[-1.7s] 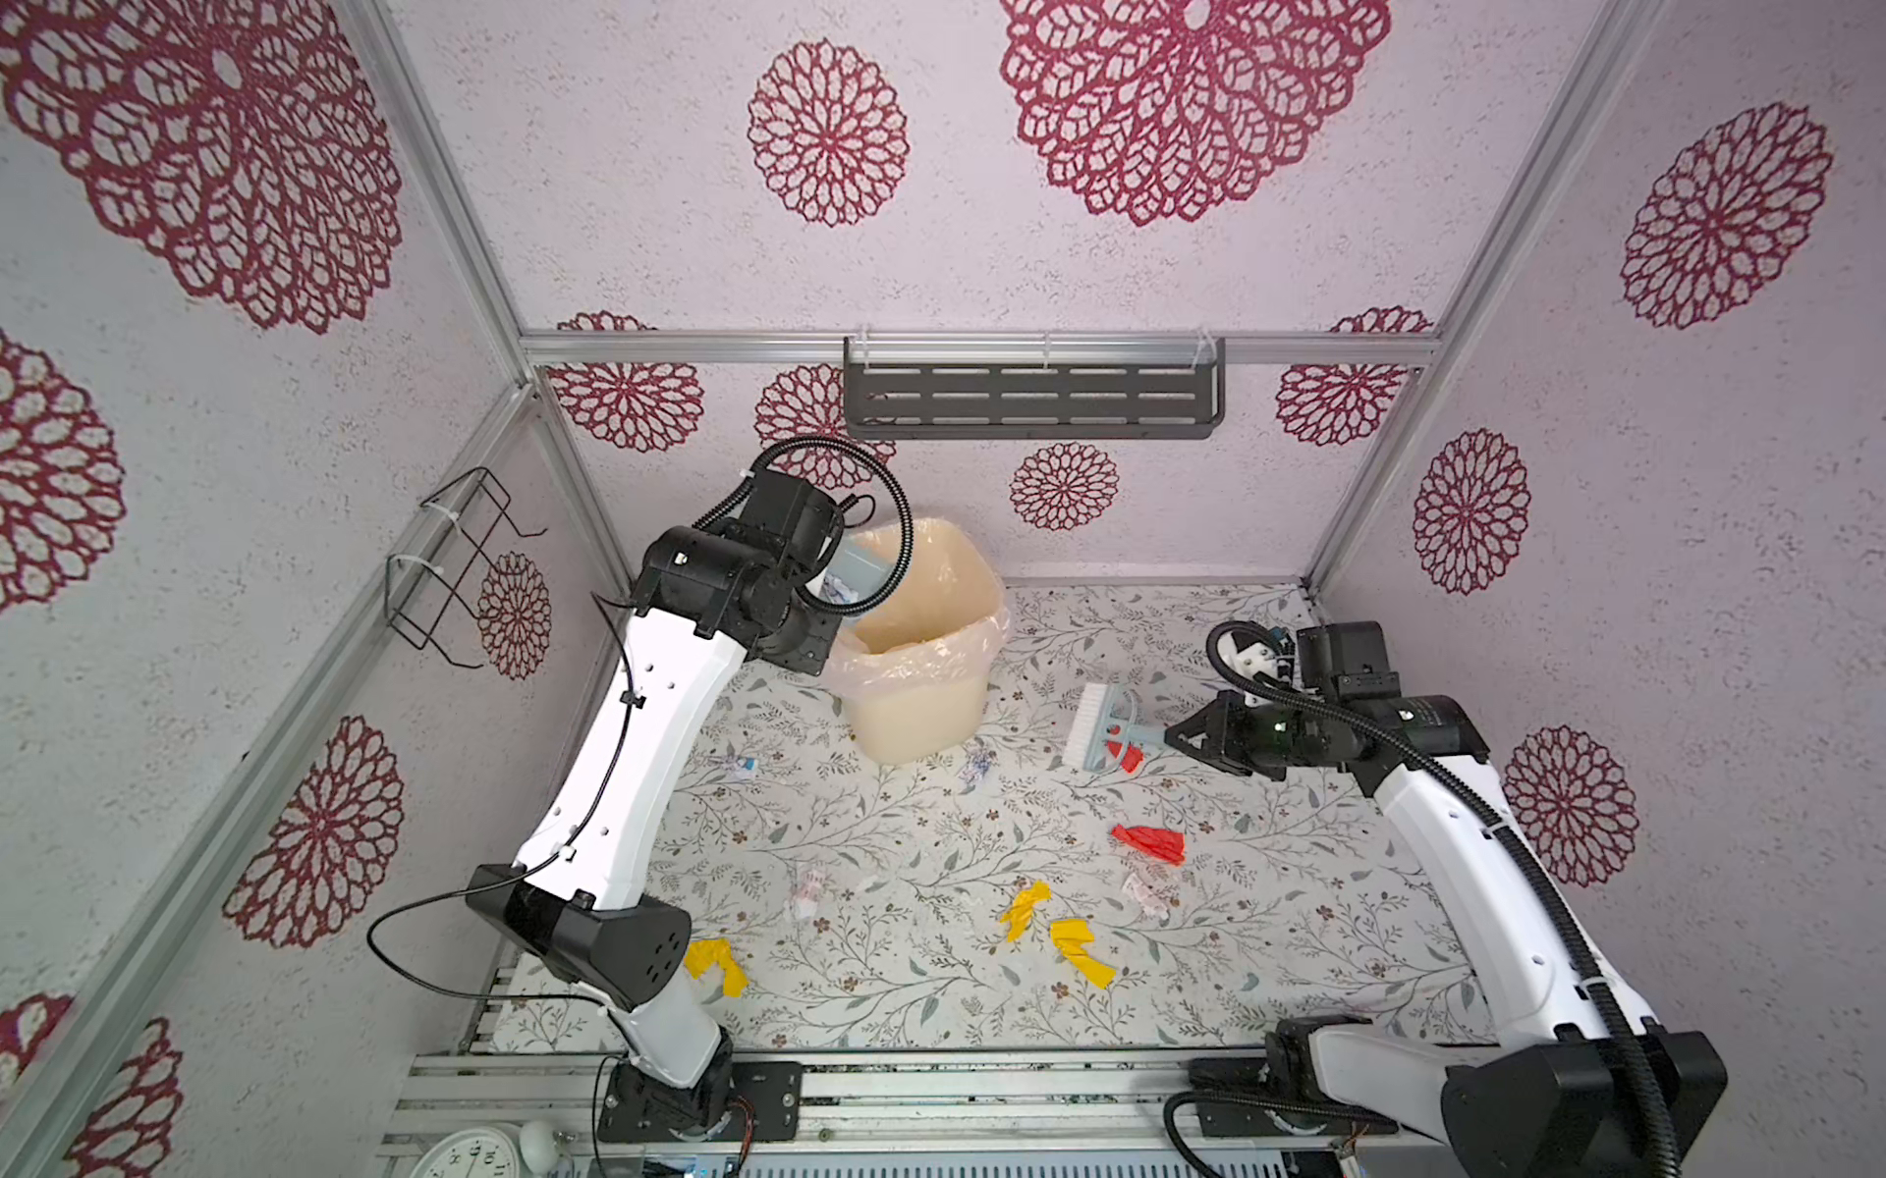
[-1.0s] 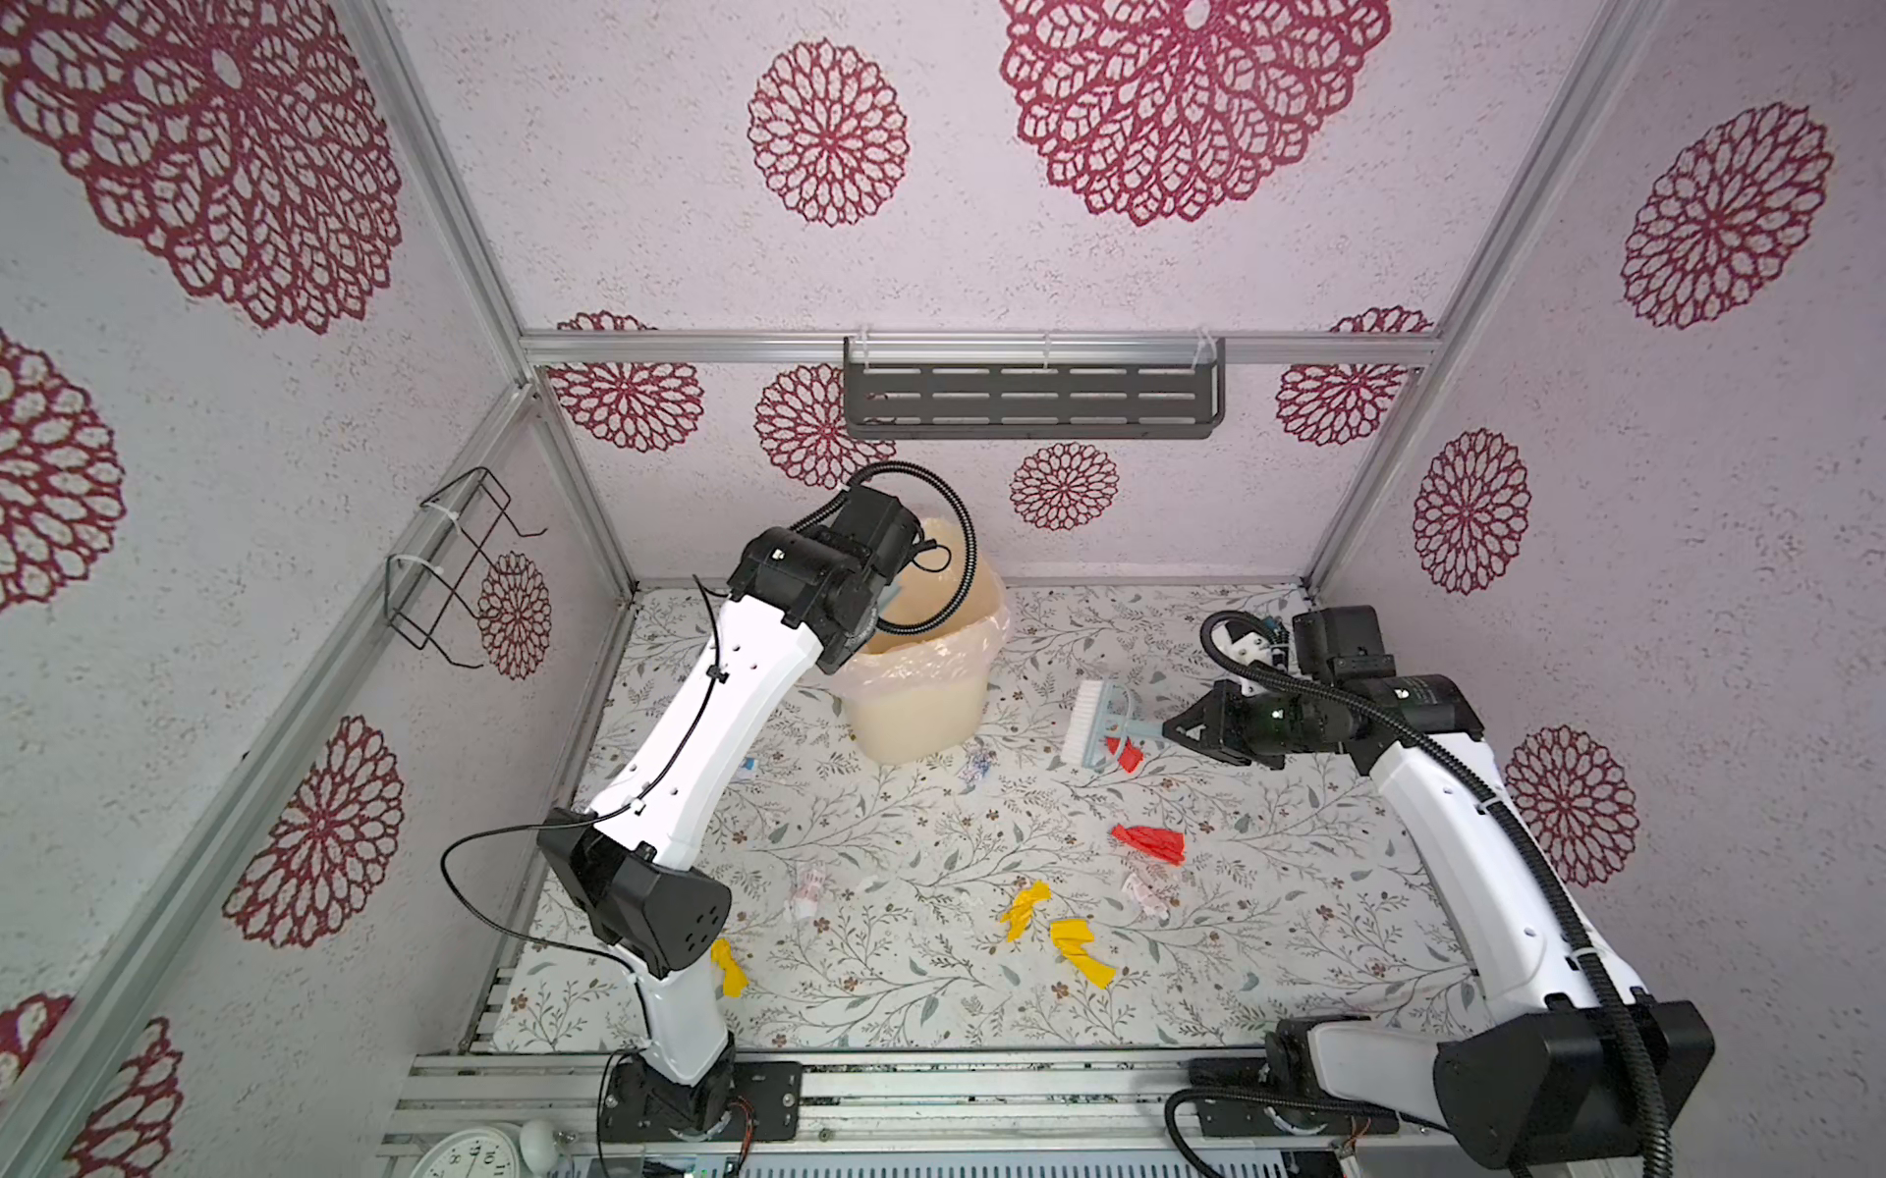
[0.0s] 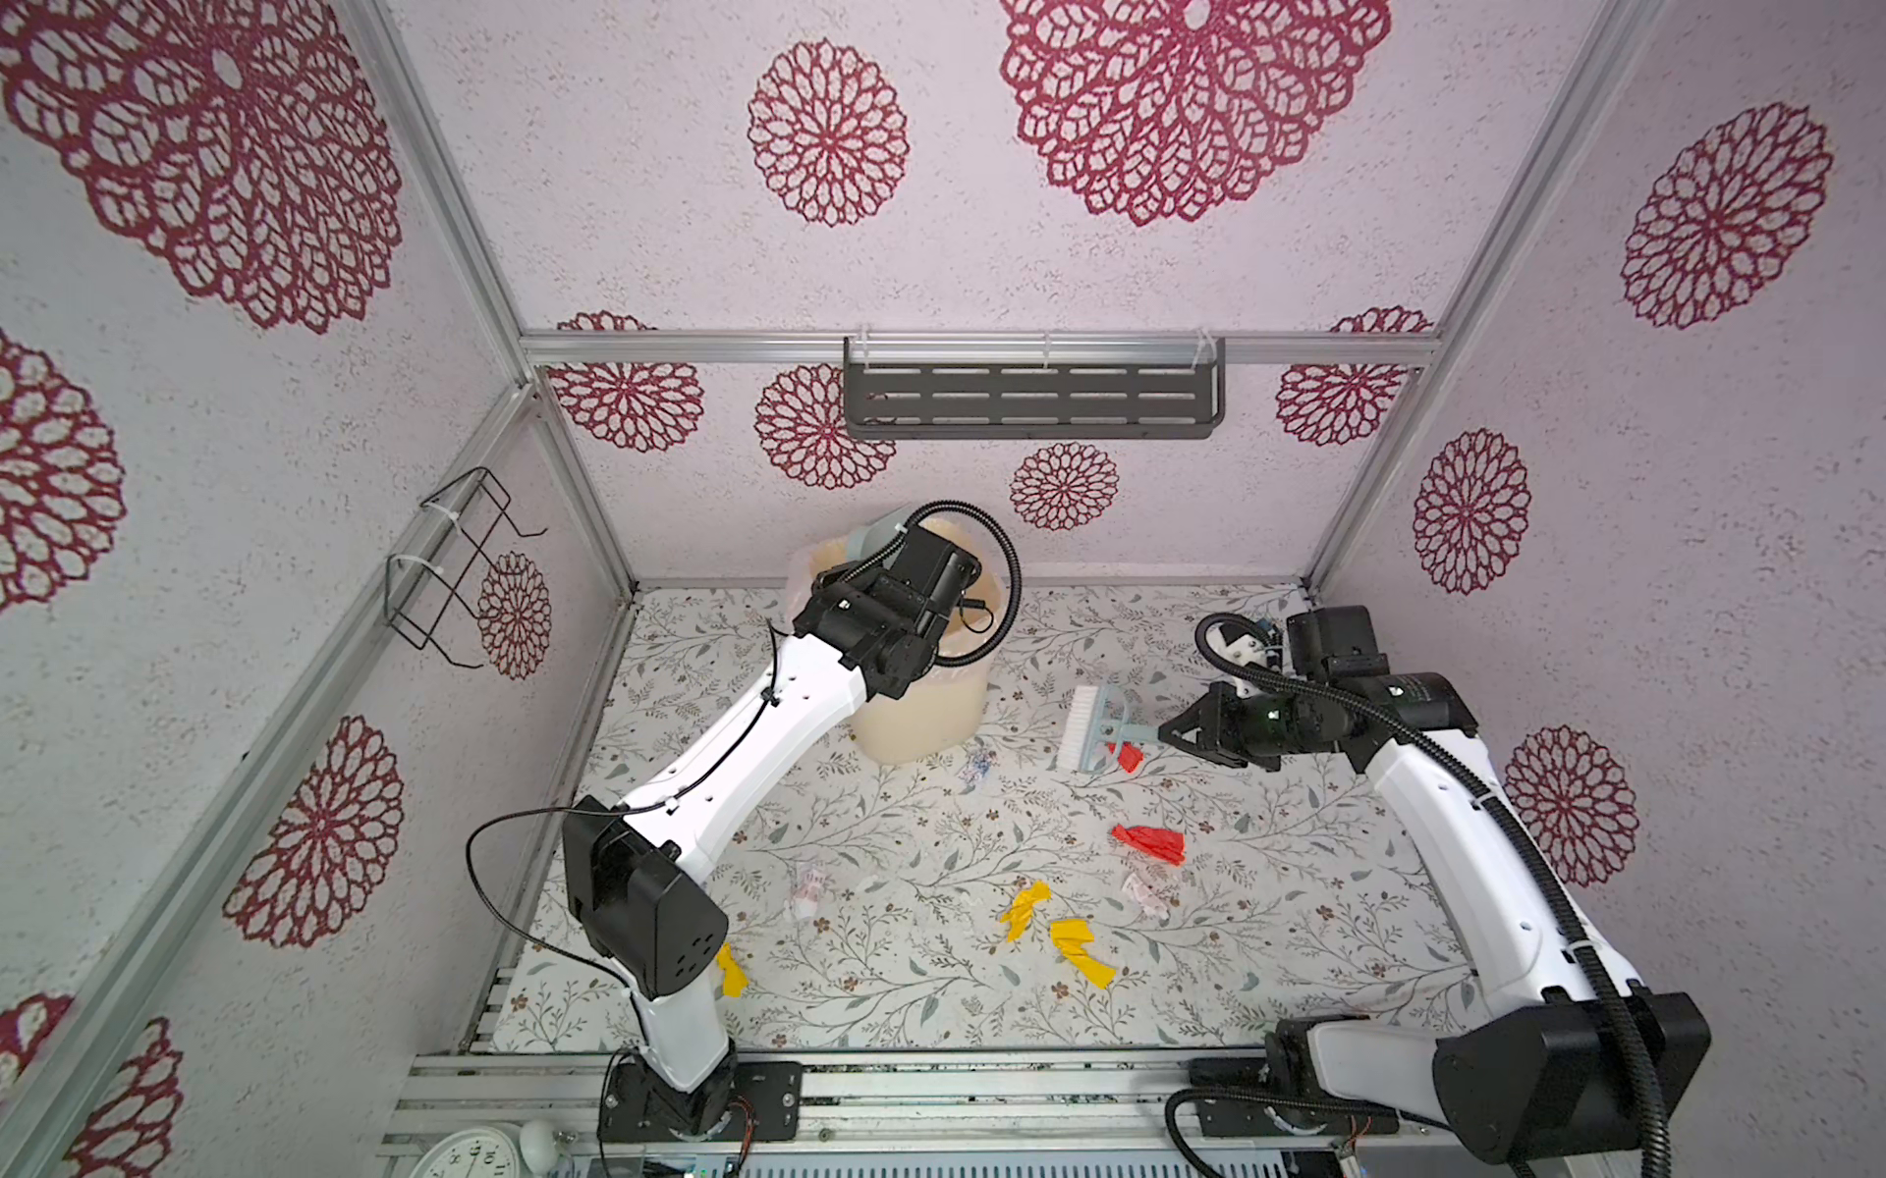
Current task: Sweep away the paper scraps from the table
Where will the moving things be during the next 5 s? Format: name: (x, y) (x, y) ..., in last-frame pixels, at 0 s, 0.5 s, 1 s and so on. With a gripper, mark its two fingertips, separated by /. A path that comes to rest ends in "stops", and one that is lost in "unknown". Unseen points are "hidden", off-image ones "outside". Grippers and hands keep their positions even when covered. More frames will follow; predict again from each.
light blue dustpan: (878, 551) (916, 540) (979, 686) (987, 877) (981, 928) (981, 948) (985, 953) (992, 955) (999, 957) (995, 941) (993, 863)
small blue hand brush: (1105, 730) (1094, 757) (1090, 793) (1088, 821) (1083, 830) (1081, 840) (1076, 840) (1058, 850) (1036, 865) (1042, 815) (1078, 779)
small yellow paper scrap: (1025, 907) (1025, 907) (1025, 907) (1025, 907) (1025, 907) (1025, 907) (1025, 907) (1012, 929) (991, 961) hidden (999, 836)
robot's left gripper: (819, 582)/(824, 600) (829, 579)/(841, 596) (905, 775)/(921, 791) (905, 941)/(922, 953) (903, 981)/(920, 992) (893, 1001)/(909, 1014) (900, 1003)/(917, 1016) (903, 1003)/(919, 1016) (906, 1002)/(922, 1015) (908, 993)/(924, 1006) (914, 927)/(932, 939)
robot's right gripper: (1163, 734)/(1167, 735) (1156, 749)/(1160, 750) (1135, 789)/(1140, 789) (1125, 819)/(1130, 817) (1109, 826)/(1114, 825) (1108, 832)/(1113, 831) (1099, 843)/(1104, 841) (1070, 845)/(1075, 843) (1023, 862)/(1027, 860) (1061, 808)/(1067, 807) (1124, 775)/(1129, 775)

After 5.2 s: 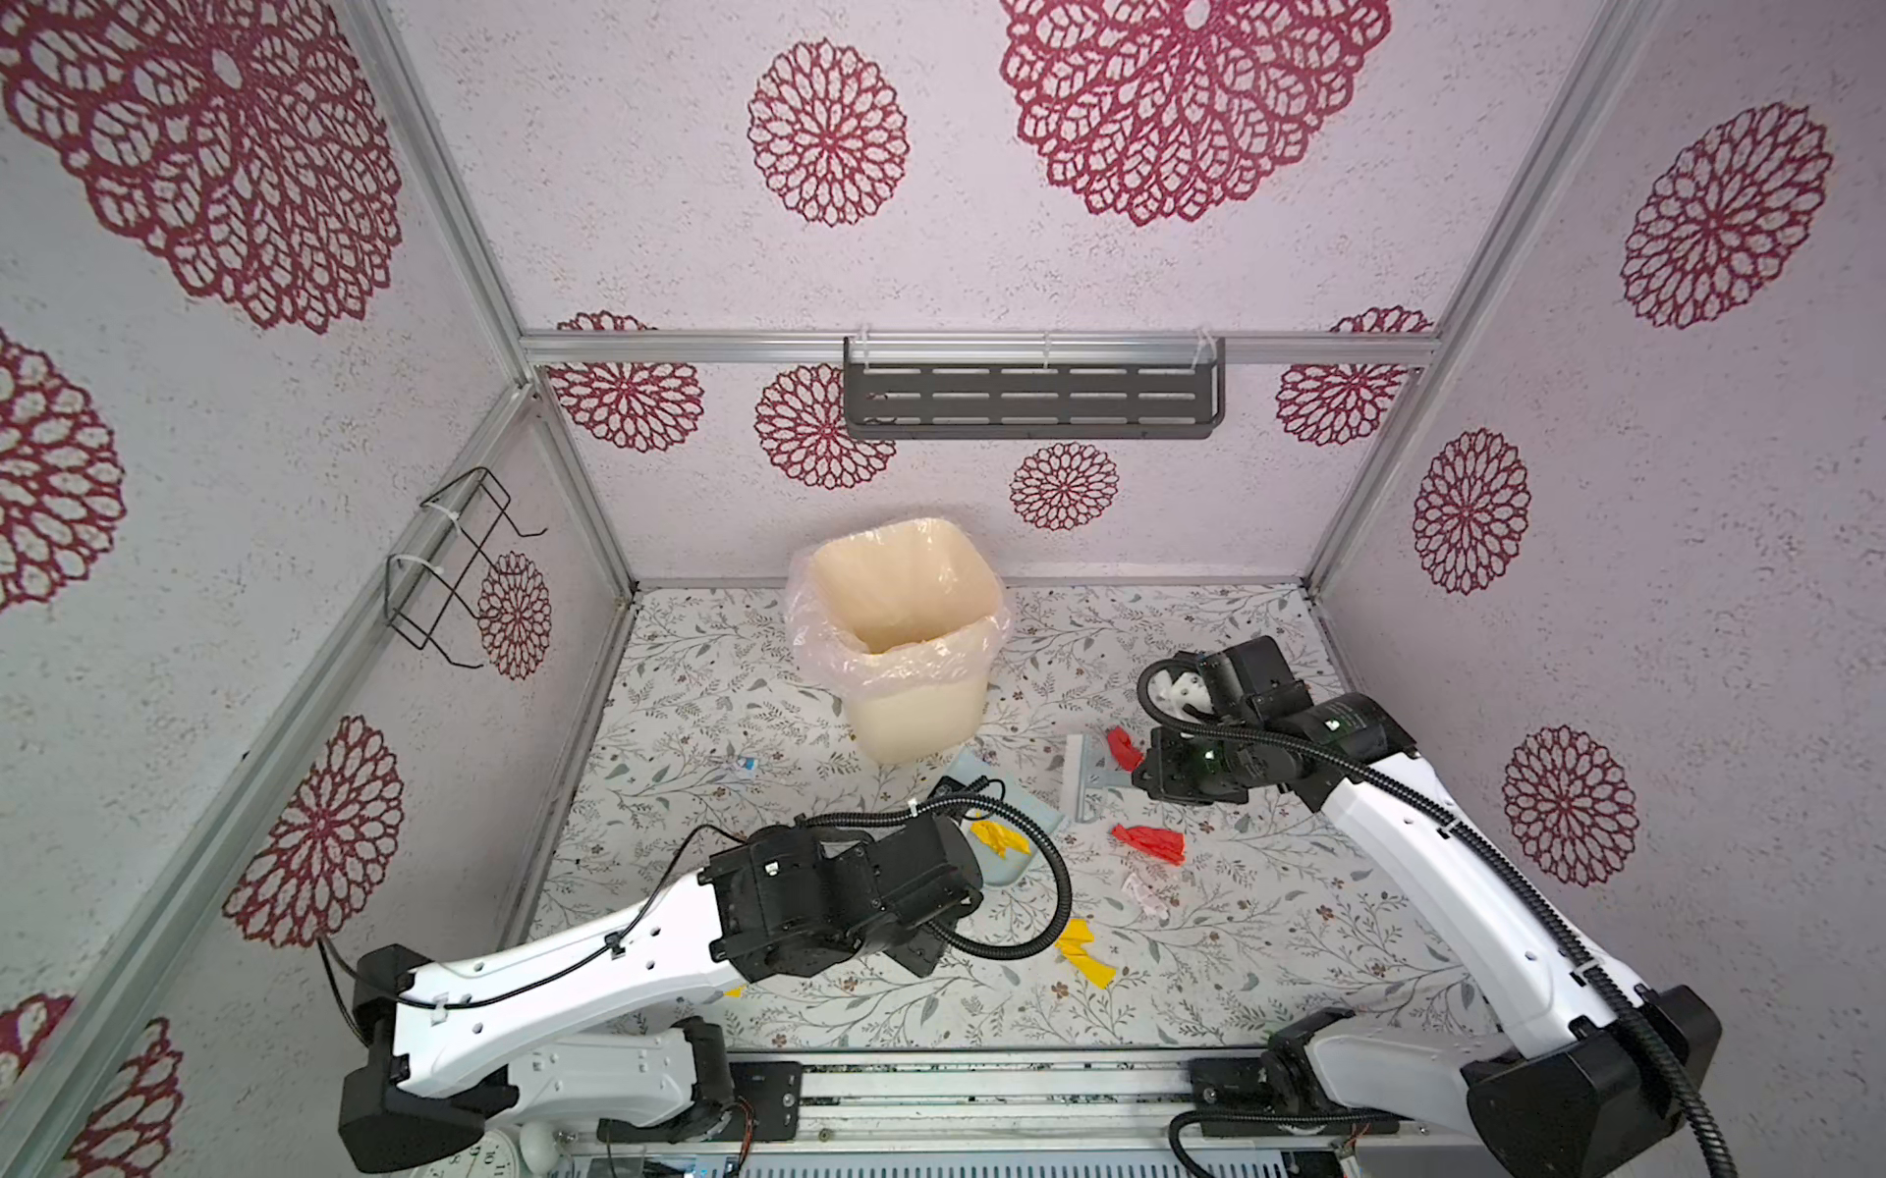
light blue dustpan: (993, 828) (915, 726) (845, 636) (825, 593) (845, 579) (859, 579) hidden (881, 557) (878, 560) (878, 545) (944, 550)
small yellow paper scrap: (999, 836) (919, 745) (845, 662) (812, 616) (838, 597) (855, 595) hidden hidden hidden hidden hidden
robot's left gripper: (924, 897)/(942, 909) (889, 791)/(911, 800) (786, 734)/(808, 738) (769, 668)/(790, 672) (783, 630)/(801, 638) (781, 612)/(797, 625) (803, 598)/(814, 614) (824, 587)/(828, 605) (821, 582)/(824, 601) (820, 565)/(822, 584) (843, 563)/(852, 581)

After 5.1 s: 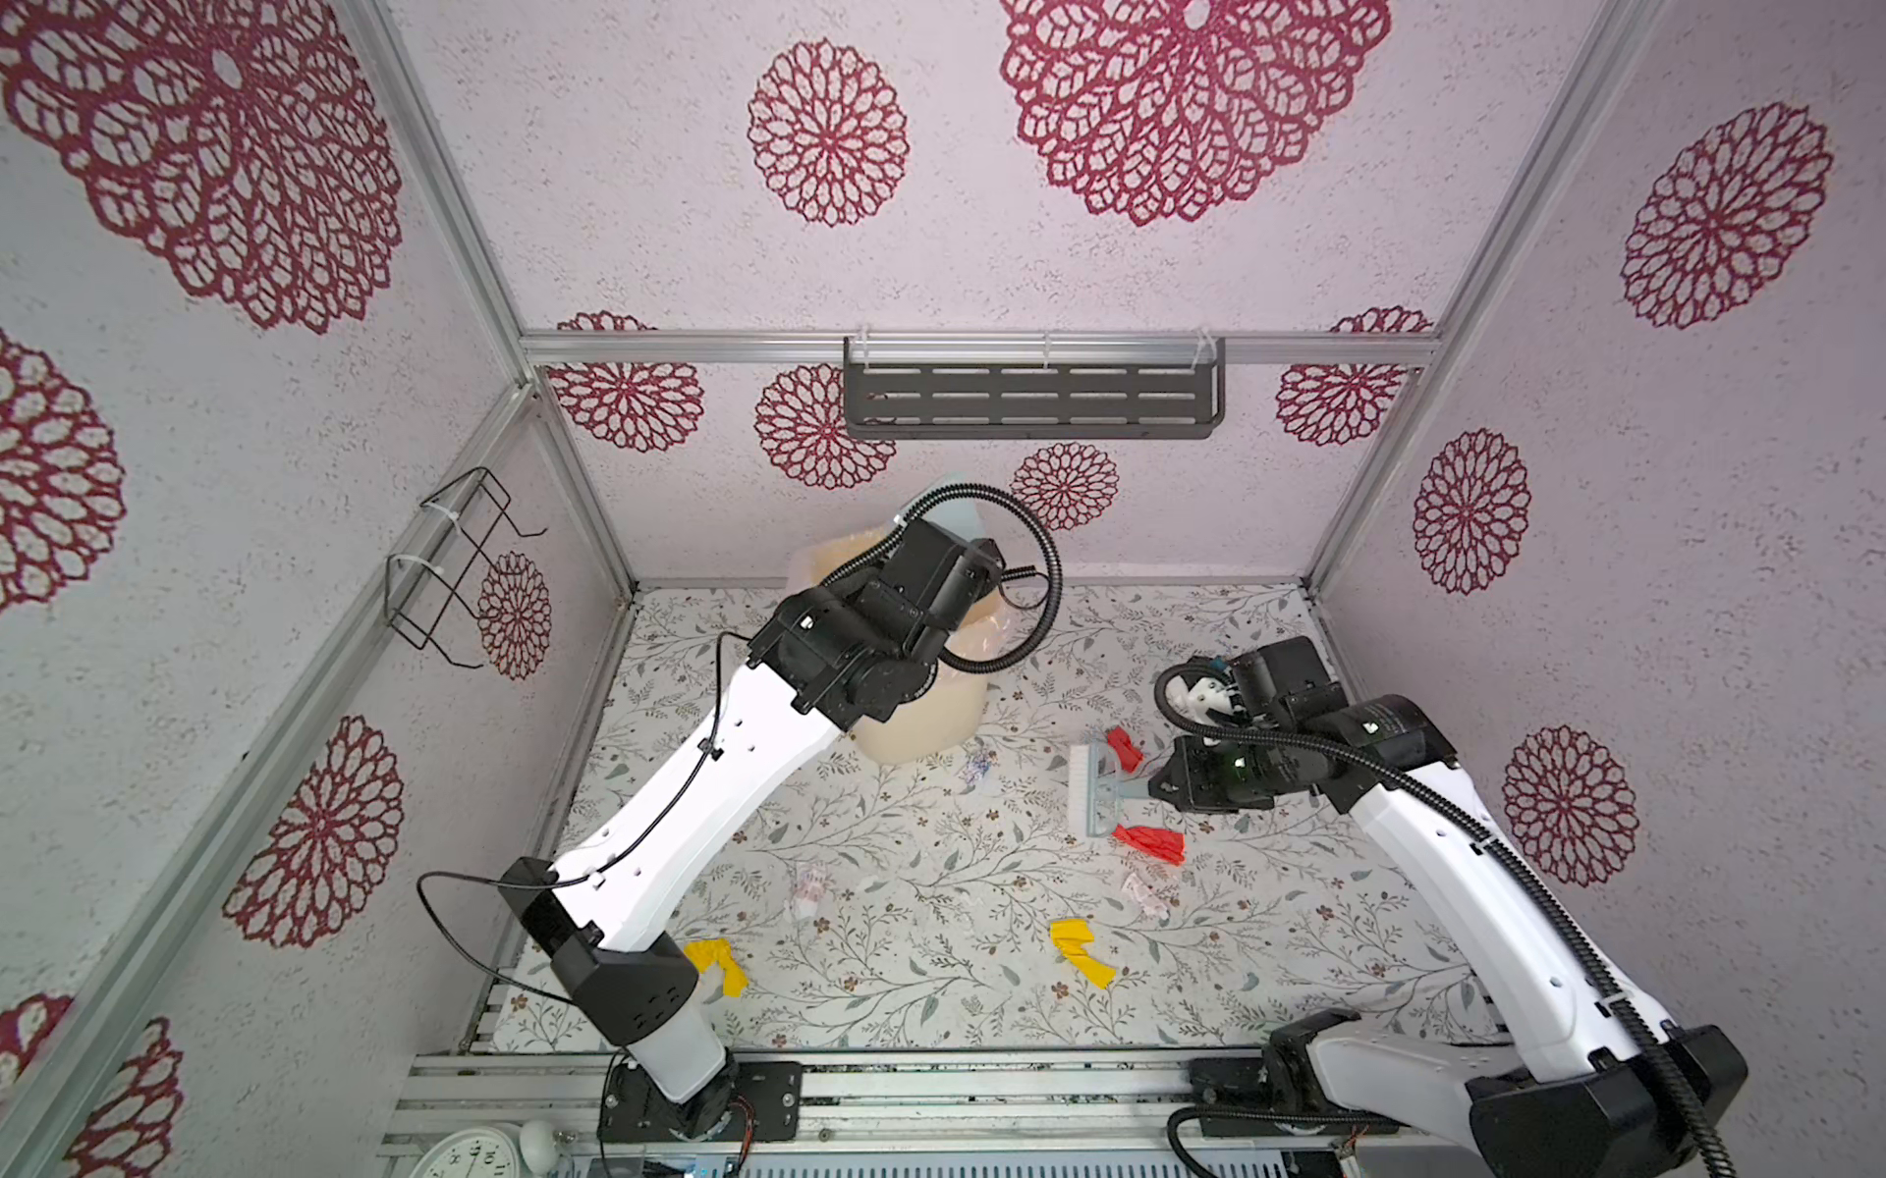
light blue dustpan: (958, 551) (1024, 732) (1015, 872) (1004, 901) (1004, 937) (1014, 957) (1023, 960) (1024, 961) (1020, 966) (1011, 960) (1005, 951)
small blue hand brush: (1105, 786) (1123, 871) (1141, 917) (1113, 921) (1108, 904) (1105, 899) (1099, 903) (1084, 902) (1064, 892) (1090, 851) (1058, 857)
long yellow paper scrap: (1081, 948) (1081, 948) (1078, 947) (1061, 943) (1052, 938) (1053, 938) (1055, 939) (1049, 939) (1017, 939) (1002, 939) (996, 931)
robot's left gripper: (867, 585)/(878, 603) (942, 783)/(956, 800) (930, 915)/(945, 930) (923, 948)/(940, 962) (911, 991)/(928, 1004) (920, 1002)/(935, 1017) (932, 1004)/(947, 1019) (938, 1005)/(952, 1021) (939, 1007)/(953, 1022) (930, 1004)/(945, 1018) (926, 998)/(941, 1011)
robot's right gripper: (1152, 790)/(1158, 790) (1160, 876)/(1166, 874) (1173, 923)/(1179, 922) (1137, 923)/(1143, 923) (1123, 891)/(1129, 890) (1124, 873)/(1129, 871) (1120, 877)/(1126, 875) (1097, 880)/(1102, 878) (1058, 896)/(1064, 894) (1099, 854)/(1104, 852) (1061, 860)/(1067, 857)

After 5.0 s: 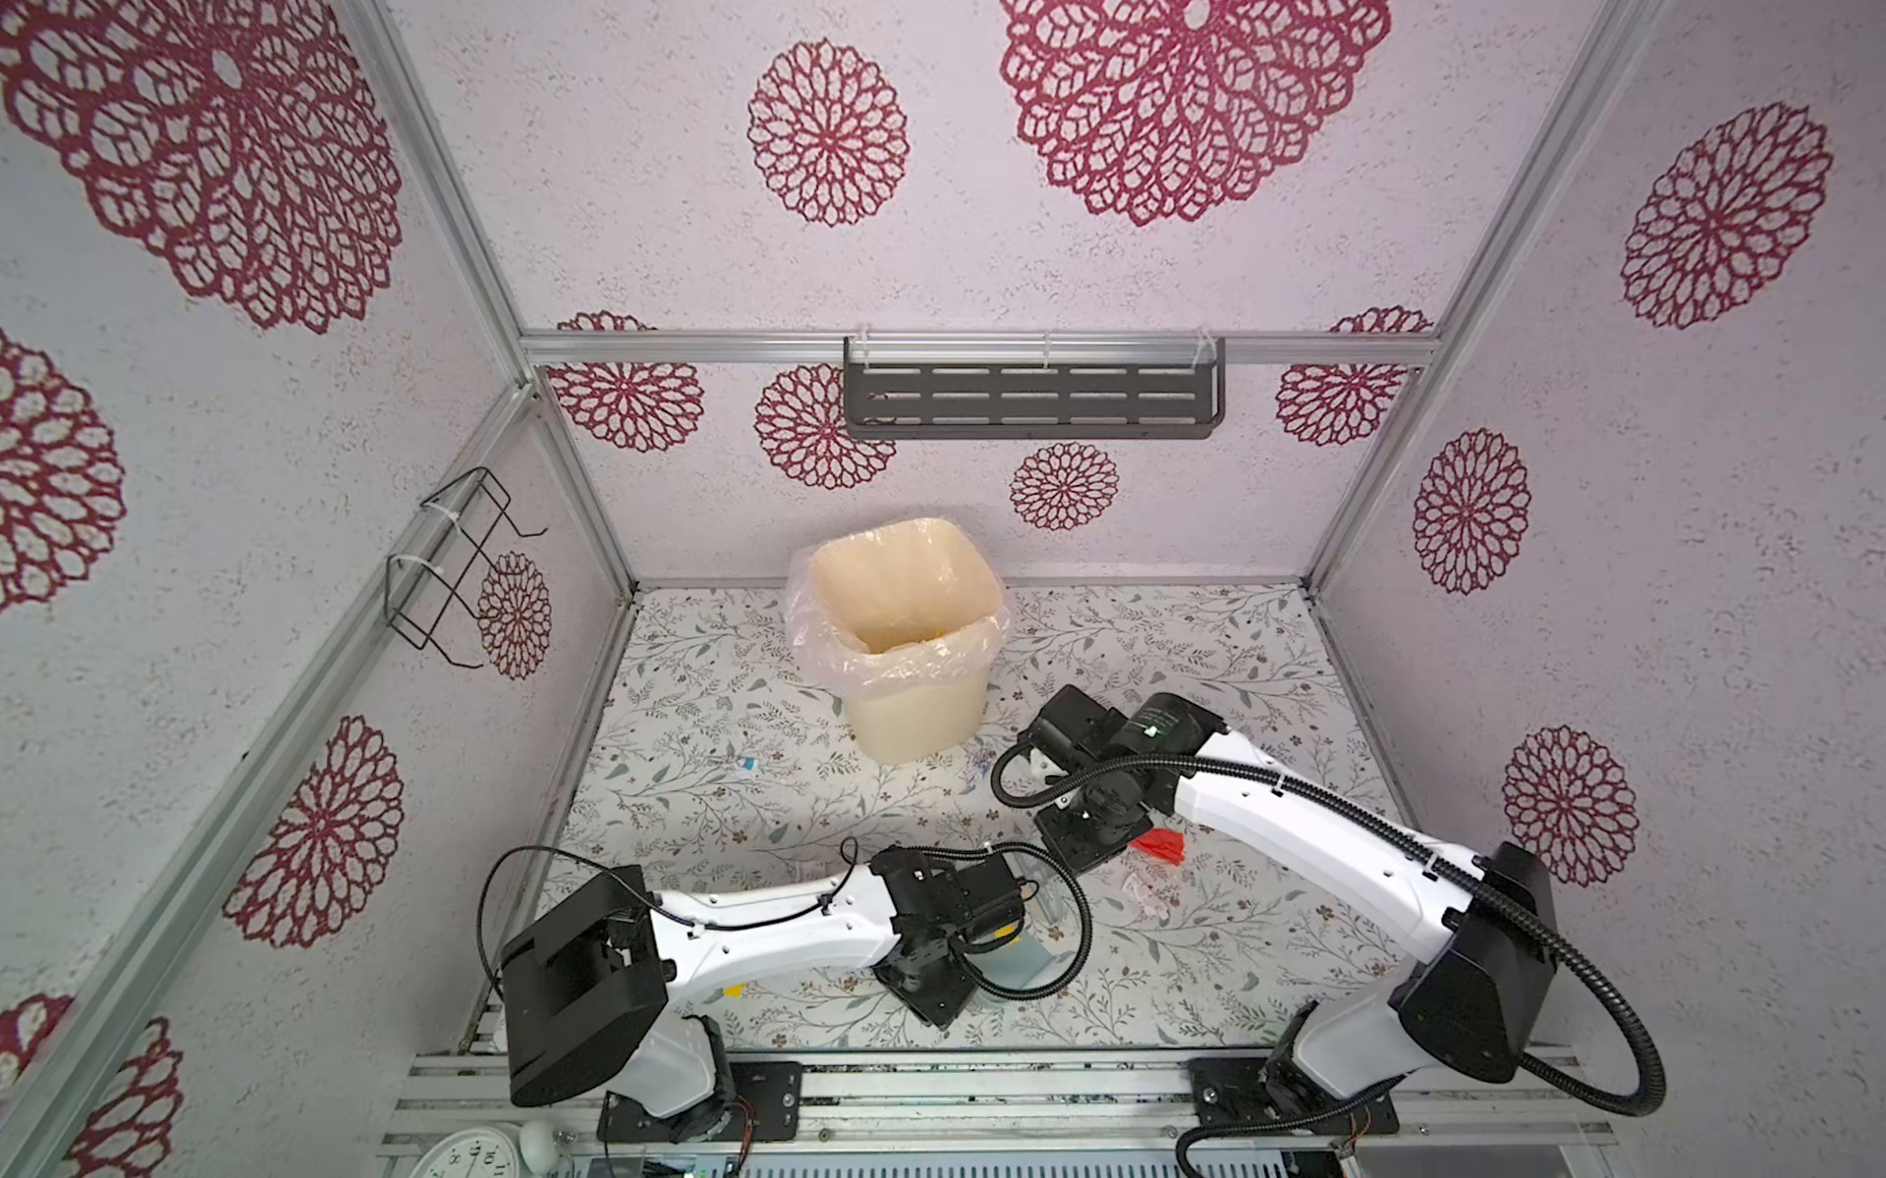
light blue dustpan: (1005, 951) (1009, 908) (1013, 865) (1017, 822) (934, 732) (851, 642) (850, 584) (871, 588) (885, 561) (882, 535) (947, 547)
small blue hand brush: (1058, 857) (1079, 836) (1101, 816) (1123, 795) (1124, 782) (1125, 768) (1128, 763) (1124, 753) (1123, 749) (1123, 748) (1164, 776)
long yellow paper scrap: (996, 931) (997, 881) (998, 830) (999, 780) (919, 705) (838, 631) (841, 575) (879, 594) hidden hidden hidden
robot's left gripper: (926, 998)/(941, 1011) (923, 989)/(938, 1001) (919, 955)/(935, 967) (937, 877)/(955, 889) (893, 792)/(915, 801) (789, 717)/(812, 720) (787, 637)/(808, 642) (795, 621)/(811, 635) (812, 595)/(819, 613) (813, 569)/(818, 587) (883, 591)/(896, 608)
robot's right gripper: (1062, 860)/(1067, 857) (1045, 873)/(1050, 870) (1119, 817)/(1125, 816) (1155, 798)/(1161, 798) (1172, 790)/(1177, 790) (1177, 767)/(1182, 767) (1183, 762)/(1188, 762) (1181, 753)/(1185, 753) (1180, 750)/(1184, 750) (1181, 748)/(1186, 749) (1213, 768)/(1219, 769)

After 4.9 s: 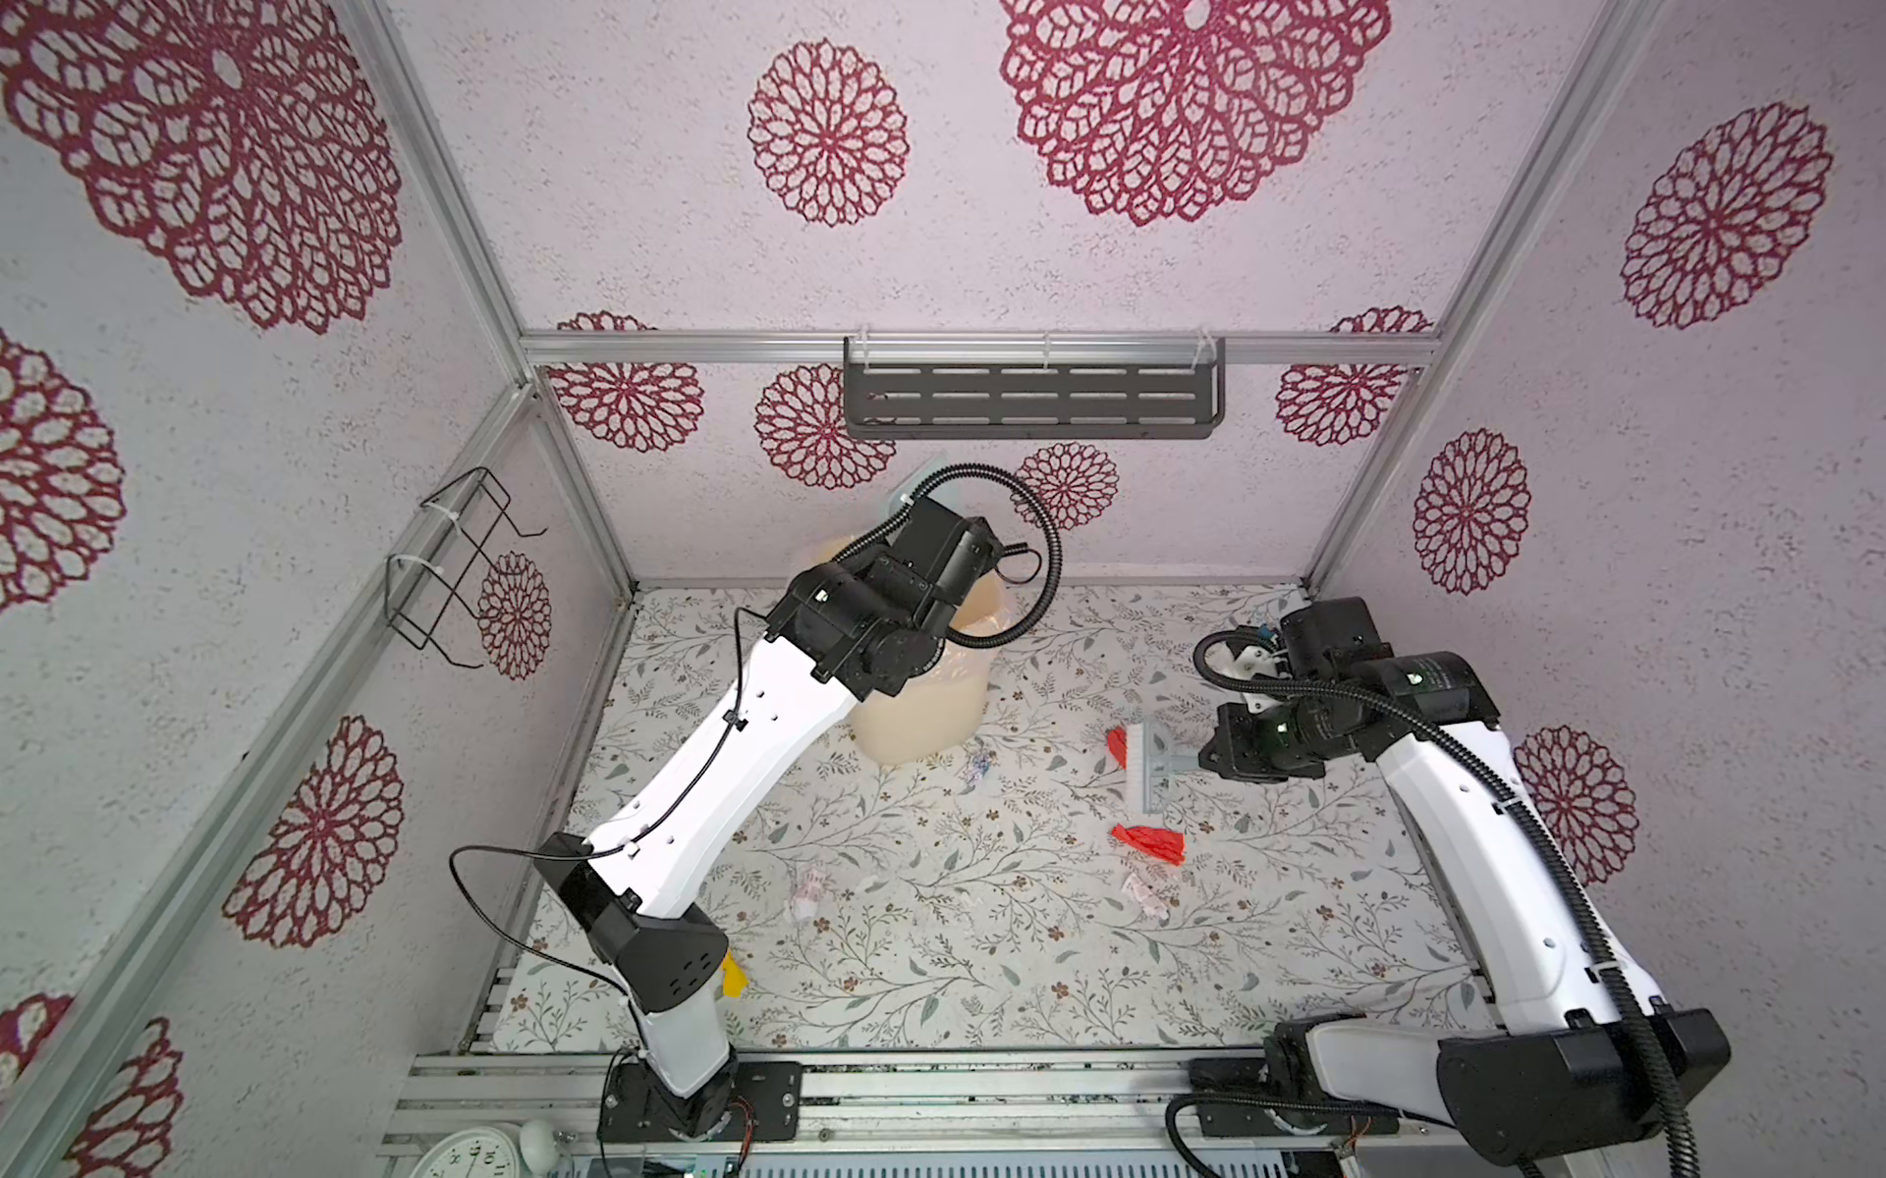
light blue dustpan: (931, 515) (1008, 671) (1028, 767) (1020, 815) (1011, 837) (1004, 861) (1002, 893) (1002, 914) stops
small blue hand brush: (1155, 766) (1199, 816) (1202, 877) (1188, 906) (1145, 900) (1135, 894) (1128, 876) (1113, 859) (1109, 838) (1090, 836) (1067, 839)
pale pink paper scrap: (1146, 889) (1146, 889) (1146, 889) (1146, 889) (1105, 878) (1079, 872) (1076, 872) (1076, 872) (1076, 872) (1055, 881) (1028, 892)
robot's left gripper: (857, 569)/(869, 586) (929, 703)/(943, 718) (966, 821)/(979, 835) (958, 857)/(972, 870) (949, 883)/(963, 896) (939, 905)/(953, 917) (940, 931)/(953, 945) stops
robot's right gripper: (1205, 761)/(1211, 761) (1233, 813)/(1239, 813) (1229, 876)/(1236, 876) (1215, 899)/(1222, 898) (1166, 890)/(1172, 889) (1157, 876)/(1162, 875) (1138, 846)/(1143, 844) (1120, 834)/(1125, 832) (1117, 812)/(1123, 810) (1111, 813)/(1116, 811) (1065, 841)/(1070, 839)

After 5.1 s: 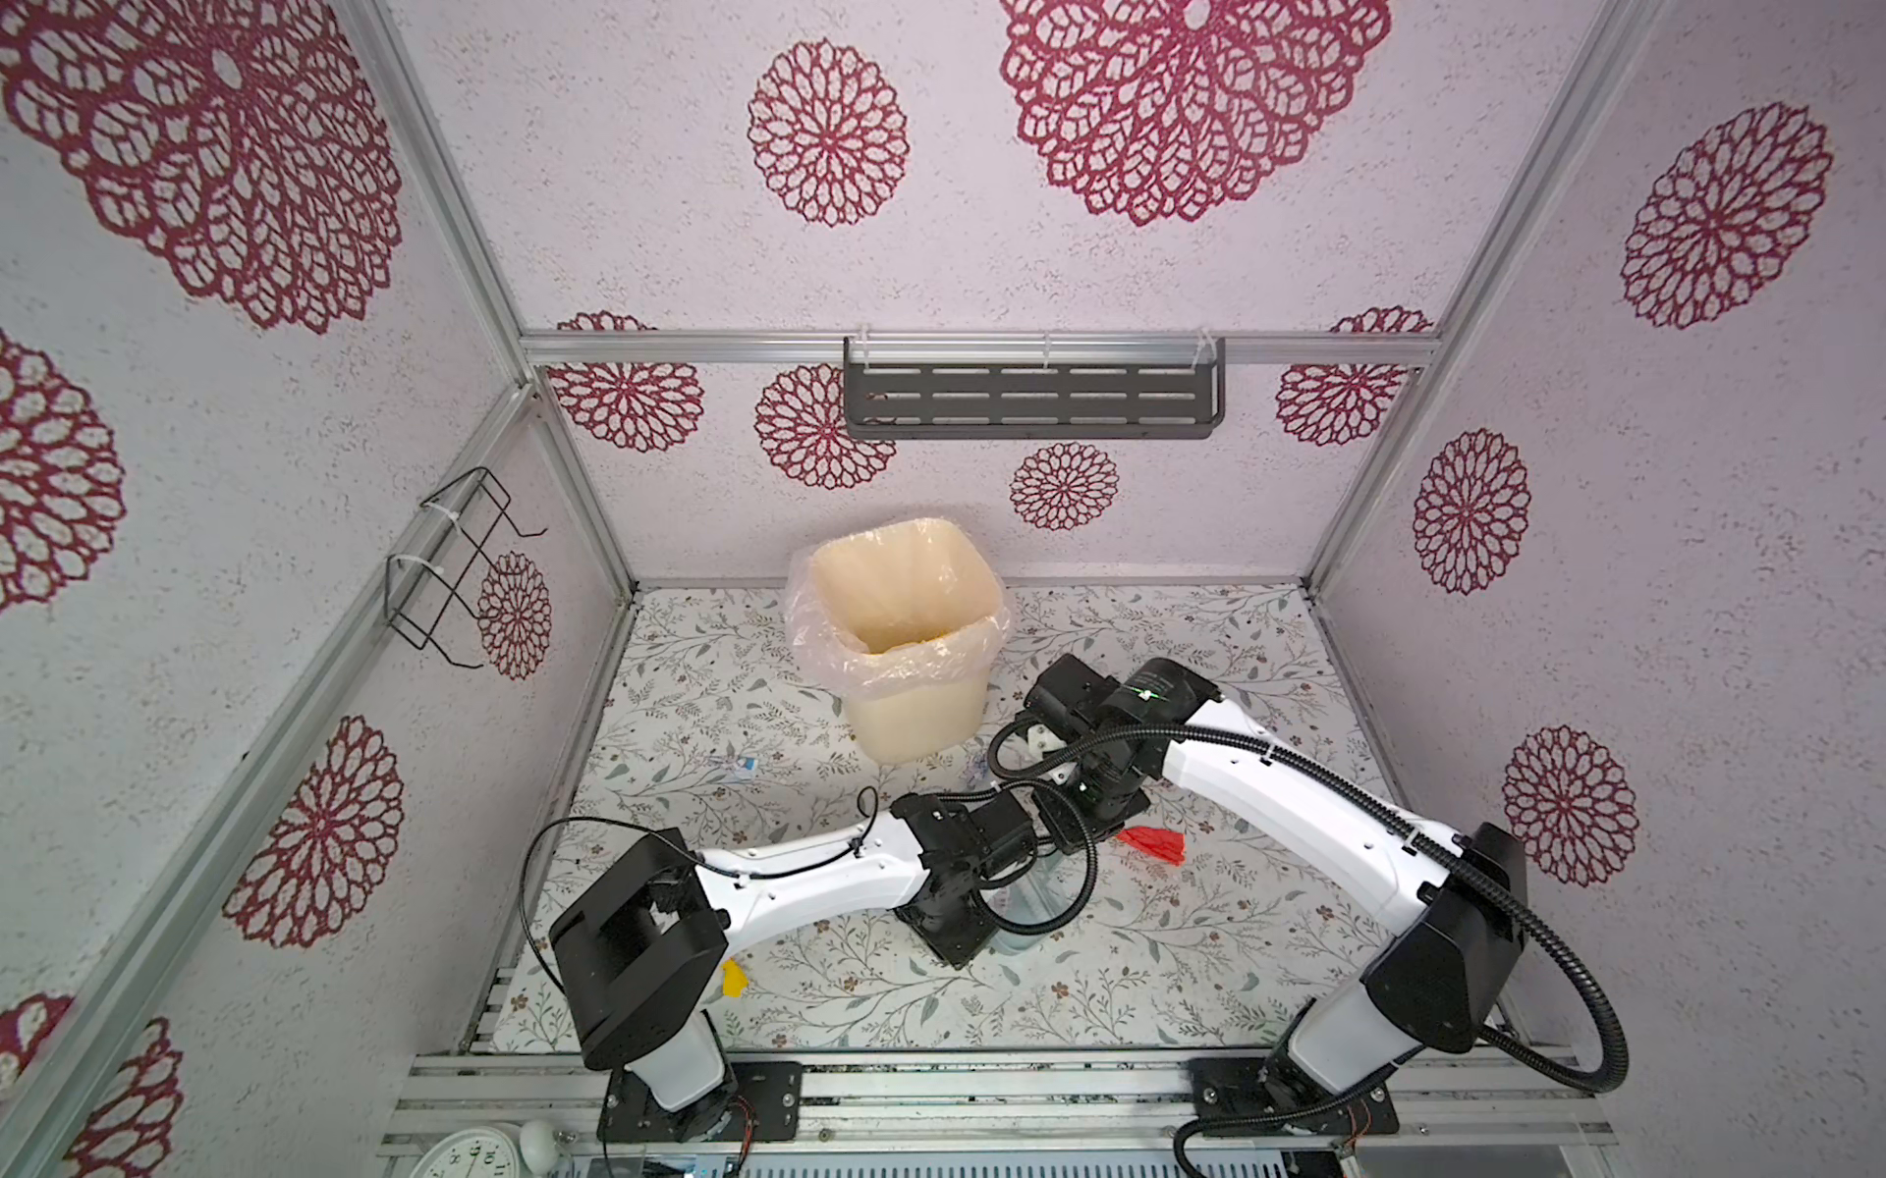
light blue dustpan: (1011, 910) (1011, 901) (1011, 860) (946, 763) (881, 666) (853, 592) (862, 574) (869, 552) (872, 531) (893, 515) (996, 677)
small blue hand brush: (1064, 839) (1093, 822) (1117, 807) (1113, 808) (1109, 809) (1108, 810) (1105, 806) (1102, 804) (1112, 800) (1135, 792) (1249, 807)
pale pink paper scrap: (1025, 892) (1020, 889) (1017, 848) (948, 756) (879, 664) (845, 590) hidden hidden hidden hidden hidden
robot's left gripper: (948, 939)/(961, 953) (940, 939)/(954, 952) (937, 896)/(952, 910) (932, 809)/(950, 822) (828, 722)/(849, 730) (778, 650)/(799, 656) (777, 617)/(795, 628) (786, 574)/(798, 590) (806, 576)/(812, 594) (819, 582)/(830, 598) (916, 713)/(930, 728)
robot's right gripper: (1059, 843)/(1064, 841) (1095, 822)/(1101, 820) (1142, 790)/(1148, 789) (1154, 794)/(1159, 794) (1153, 790)/(1159, 790) (1154, 789)/(1159, 789) (1153, 792)/(1158, 792) (1151, 787)/(1156, 787) (1150, 785)/(1156, 786) (1177, 777)/(1183, 777) (1268, 794)/(1275, 794)

